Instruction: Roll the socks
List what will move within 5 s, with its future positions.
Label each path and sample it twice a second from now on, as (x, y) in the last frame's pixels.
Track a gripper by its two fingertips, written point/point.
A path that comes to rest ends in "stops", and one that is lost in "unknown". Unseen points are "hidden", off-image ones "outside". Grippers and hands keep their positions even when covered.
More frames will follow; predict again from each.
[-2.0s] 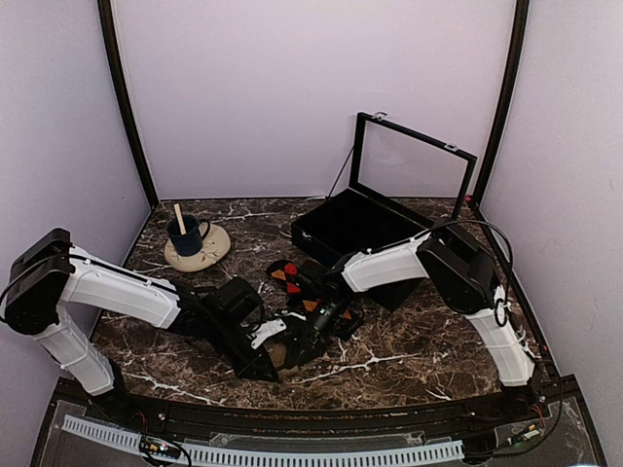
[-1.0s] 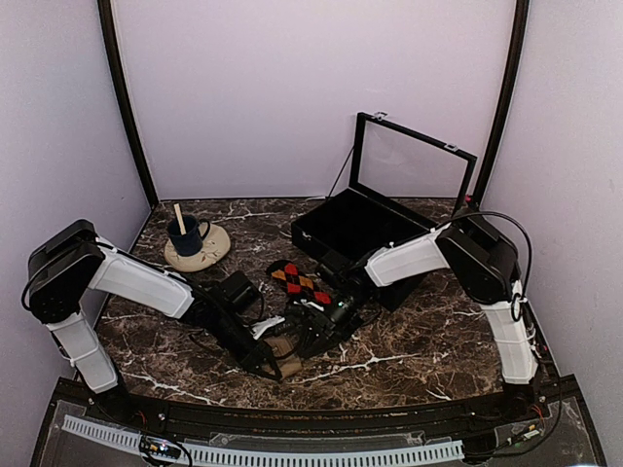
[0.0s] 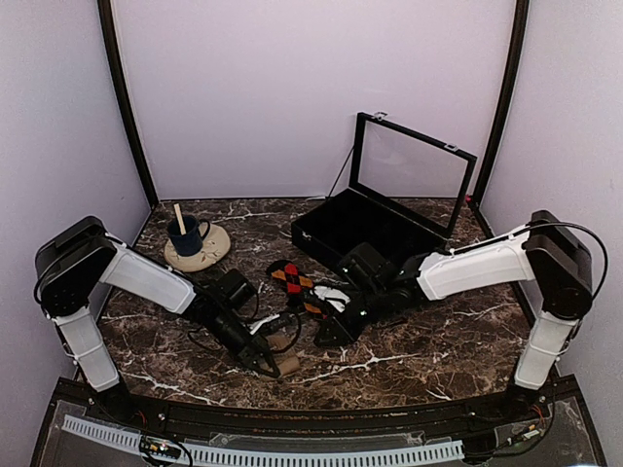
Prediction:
robot's left gripper: (276, 374)/(277, 374) (272, 374)/(273, 374) (270, 374)/(271, 374) (268, 373)/(269, 373) (268, 373)/(268, 373) (268, 372)/(268, 372) (265, 366)/(266, 365) (265, 365)/(266, 365) (265, 365)/(266, 365) (265, 364)/(267, 362) (263, 344)/(267, 343)
robot's right gripper: (316, 343)/(320, 337) (294, 370)/(297, 354) (286, 374)/(287, 352) (287, 376)/(287, 353) (285, 381)/(282, 355) (274, 375)/(272, 353) (280, 373)/(279, 352) (275, 369)/(275, 351) (278, 367)/(278, 357) (279, 364)/(279, 360) (283, 366)/(283, 363)

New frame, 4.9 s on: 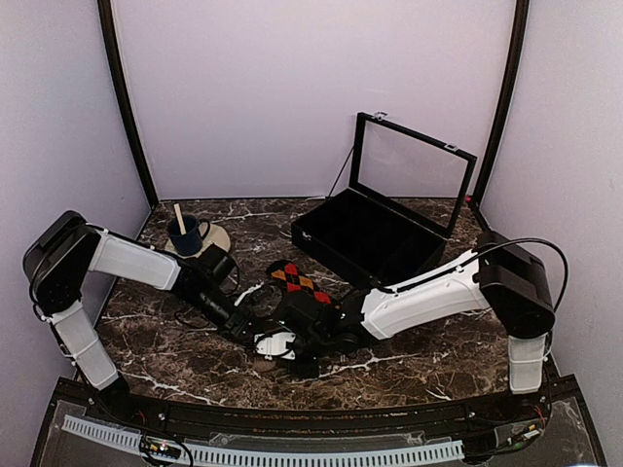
tan sock: (272, 350) (275, 351) (278, 352) (283, 356) (289, 361) (294, 364) (297, 365) stops
robot's left gripper: (264, 346)/(268, 344) (246, 337)/(253, 337) (248, 342)/(255, 346) (265, 354)/(273, 362) (276, 364)/(284, 376) (285, 372)/(291, 386) (288, 374)/(294, 389) (291, 378)/(294, 387) (296, 380)/(297, 382) (292, 381)/(292, 382) (287, 382)/(288, 384)
robot's right gripper: (282, 366)/(282, 363) (289, 365)/(290, 364) (291, 366)/(292, 365) (294, 369)/(295, 369) (301, 378)/(301, 378) (302, 381)/(303, 381) (302, 381)/(303, 381) (304, 383)/(305, 382) (308, 382)/(309, 382) (309, 371)/(312, 371) (315, 356)/(318, 356)

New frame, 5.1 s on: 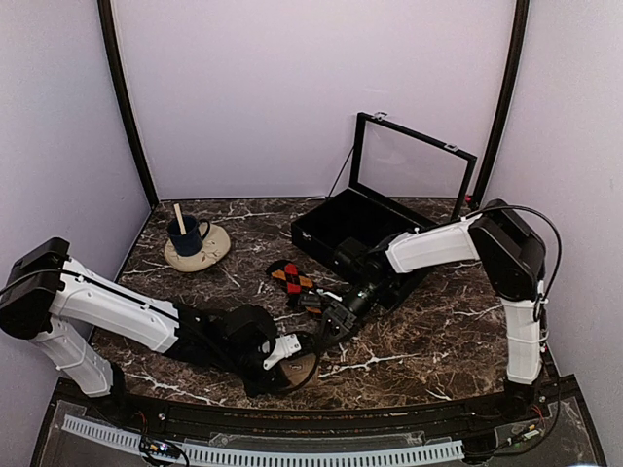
robot's left gripper: (287, 382)/(287, 383) (293, 378)/(294, 380) (294, 379)/(294, 380) (293, 379)/(293, 380) (290, 380)/(291, 381) (290, 380)/(291, 380) (290, 379)/(290, 380) (290, 378)/(290, 379) (290, 365)/(293, 366) (288, 355)/(291, 357) (280, 342)/(284, 349)
robot's right gripper: (318, 347)/(321, 348) (333, 328)/(337, 327) (349, 324)/(355, 319) (333, 359)/(341, 343) (311, 389)/(315, 367) (306, 390)/(308, 368) (309, 386)/(311, 370) (310, 383)/(310, 379) (311, 381)/(312, 378) (315, 380)/(316, 377) (319, 380)/(320, 378)

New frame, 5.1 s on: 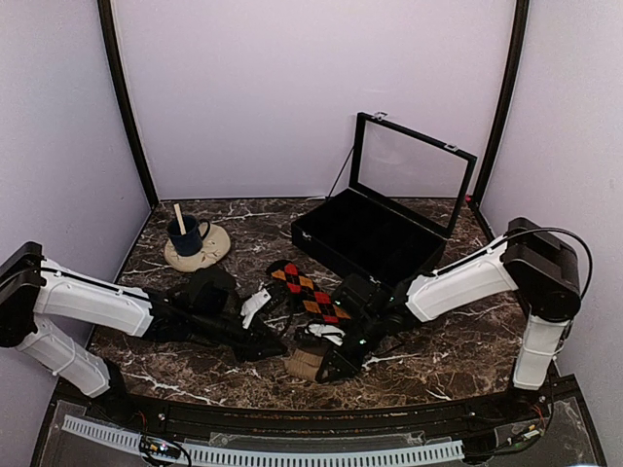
robot's left gripper: (281, 343)/(286, 350) (289, 355)/(292, 367) (302, 368)/(303, 383) (303, 373)/(302, 388) (308, 379)/(308, 384) (308, 381)/(307, 386) (301, 378)/(301, 382) (303, 378)/(303, 381) (303, 381)/(303, 383) (301, 382)/(301, 383) (297, 383)/(298, 384)
robot's right gripper: (319, 381)/(320, 379) (322, 385)/(322, 384) (324, 386)/(325, 385) (325, 387)/(326, 386) (328, 388)/(328, 387) (328, 384)/(331, 381) (333, 370)/(336, 367) (347, 356)/(351, 352) (351, 361)/(355, 352) (328, 384)/(331, 370) (319, 390)/(320, 374)

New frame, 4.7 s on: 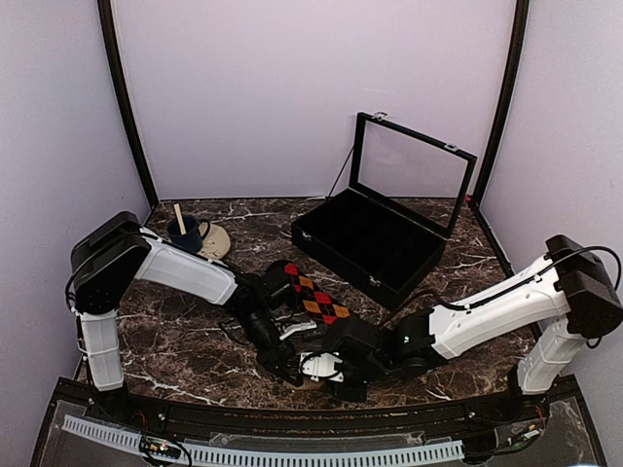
tan sock: (314, 371) (314, 371) (310, 371) (303, 370) (300, 370) (297, 367) (296, 367) (299, 373) (304, 380) (307, 383) (309, 384)
robot's left gripper: (299, 382)/(299, 384) (296, 383)/(296, 384) (294, 382)/(295, 383) (289, 370)/(292, 375) (284, 364)/(288, 370) (266, 357)/(272, 365) (266, 348)/(271, 361) (278, 362)/(281, 379) (294, 373)/(294, 392) (300, 374)/(299, 393) (301, 383)/(301, 387)
robot's right gripper: (321, 390)/(323, 375) (317, 388)/(318, 377) (315, 383)/(315, 381) (312, 382)/(312, 380) (311, 380)/(311, 378) (309, 376)/(309, 375) (309, 377)/(310, 376) (313, 383)/(314, 383) (317, 386)/(317, 386) stops

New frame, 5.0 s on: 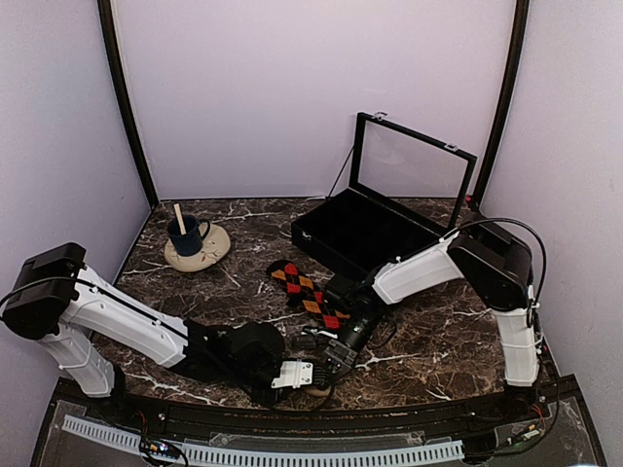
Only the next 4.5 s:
robot's right gripper: (321, 387)/(321, 387) (325, 384)/(327, 383) (328, 364)/(331, 363) (339, 347)/(344, 345) (339, 352)/(344, 345) (335, 372)/(341, 361) (322, 394)/(326, 377) (317, 399)/(320, 378) (315, 393)/(316, 383) (314, 392)/(315, 384)

